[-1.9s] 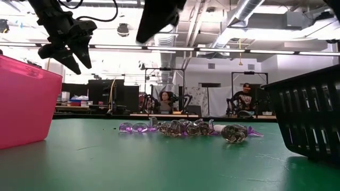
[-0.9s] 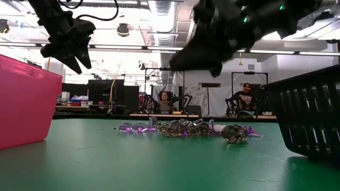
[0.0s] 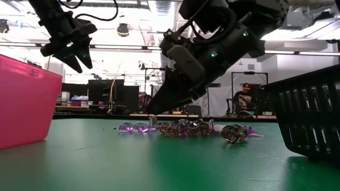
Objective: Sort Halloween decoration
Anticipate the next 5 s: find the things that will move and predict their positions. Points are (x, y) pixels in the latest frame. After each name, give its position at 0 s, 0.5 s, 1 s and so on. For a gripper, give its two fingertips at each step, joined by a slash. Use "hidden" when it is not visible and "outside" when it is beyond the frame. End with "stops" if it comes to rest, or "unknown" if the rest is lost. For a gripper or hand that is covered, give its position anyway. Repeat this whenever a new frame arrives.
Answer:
translucent purple plastic ornament: (152, 125) (152, 125) (152, 125) (151, 126) (141, 116) (80, 73) (8, 32) hidden hidden hidden hidden
robot's right gripper: (145, 111)/(151, 113) (145, 119)/(151, 120) (145, 118)/(150, 120) (146, 120)/(148, 121) (146, 119)/(146, 119) (100, 52)/(100, 52) (5, 8)/(12, 17) (102, 58)/(105, 67) (121, 103)/(120, 104) (121, 131)/(120, 130) (124, 132)/(124, 132)

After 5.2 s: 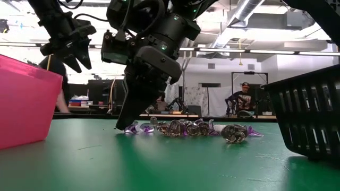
translucent purple plastic ornament: (130, 128) (88, 128) (72, 128) (72, 128) (72, 128) (72, 128) (73, 128) (80, 128) (78, 126) (75, 126) (75, 126)
robot's right gripper: (123, 131)/(123, 131) (75, 68)/(75, 68) (82, 69)/(84, 72) (66, 61)/(65, 67) (76, 95)/(75, 99) (64, 121)/(61, 121) (69, 135)/(69, 134) (70, 134)/(70, 134) (61, 112)/(61, 112) (49, 83)/(50, 84) (74, 105)/(76, 105)

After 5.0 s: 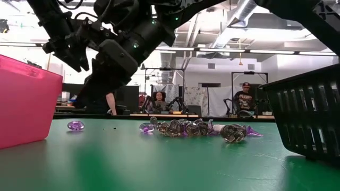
translucent purple plastic ornament: (75, 126) (72, 125) (66, 126) (64, 115) (63, 99) hidden hidden hidden hidden hidden hidden
robot's right gripper: (74, 105)/(76, 105) (73, 129)/(74, 128) (75, 134)/(75, 134) (76, 124)/(76, 124) (55, 77)/(55, 77) (12, 26)/(14, 28) (85, 18)/(85, 22) (151, 83)/(150, 85) (140, 105)/(141, 106) (138, 107)/(139, 107) (141, 110)/(143, 109)

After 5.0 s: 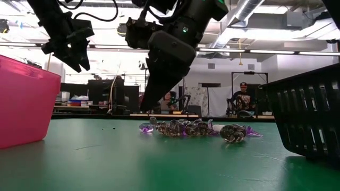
translucent purple plastic ornament: (147, 128) (147, 128) (147, 128) (146, 128) (144, 128) (139, 128) (127, 108) (66, 34) hidden hidden hidden
robot's right gripper: (141, 110)/(143, 109) (146, 117)/(148, 116) (140, 118)/(142, 117) (139, 117)/(142, 117) (142, 131)/(144, 130) (146, 132)/(146, 132) (137, 115)/(137, 115) (62, 33)/(62, 33) (36, 23)/(39, 29) (133, 61)/(136, 63) (174, 97)/(179, 99)

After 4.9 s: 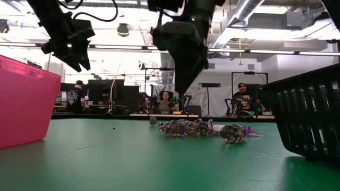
translucent purple plastic ornament: (188, 125) (188, 125) (188, 125) (188, 125) (188, 125) (188, 125) (188, 125) (188, 125) (190, 125) (173, 114) (109, 64)
robot's right gripper: (177, 92)/(180, 94) (174, 117)/(179, 118) (167, 122)/(173, 123) (173, 129)/(177, 129) (162, 113)/(162, 113) (195, 113)/(202, 114) (182, 117)/(196, 118) (181, 125)/(194, 127) (186, 126)/(190, 126) (171, 111)/(171, 111) (93, 32)/(93, 32)

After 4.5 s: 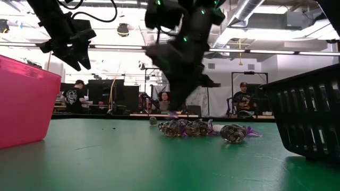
translucent purple plastic ornament: (173, 114) (109, 64) (46, 14) hidden hidden hidden hidden hidden hidden hidden hidden
translucent purple plastic ornament: (171, 126) (171, 126) (171, 126) (171, 126) (171, 126) (171, 126) (173, 126) (138, 103) hidden hidden hidden
robot's right gripper: (171, 111)/(171, 111) (93, 32)/(93, 32) (50, 4)/(50, 4) outside/(33, 19) (162, 89)/(170, 94) (165, 125)/(174, 126) (173, 133)/(176, 133) (150, 113)/(150, 113) (43, 14)/(43, 15) outside/(31, 20) (172, 91)/(178, 92)

